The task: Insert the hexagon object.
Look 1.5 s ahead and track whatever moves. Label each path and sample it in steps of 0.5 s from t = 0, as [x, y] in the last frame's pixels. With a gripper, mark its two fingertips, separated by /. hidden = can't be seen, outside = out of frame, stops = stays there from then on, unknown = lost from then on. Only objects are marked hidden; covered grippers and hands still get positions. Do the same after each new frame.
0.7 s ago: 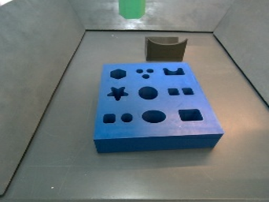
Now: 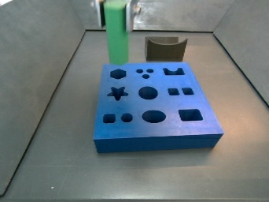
green hexagonal peg: [117, 33] [114, 51] [114, 54] [116, 54]
robot gripper: [103, 26]/[128, 31] [102, 45]/[122, 50] [104, 48]/[122, 53] [105, 48]/[123, 53]

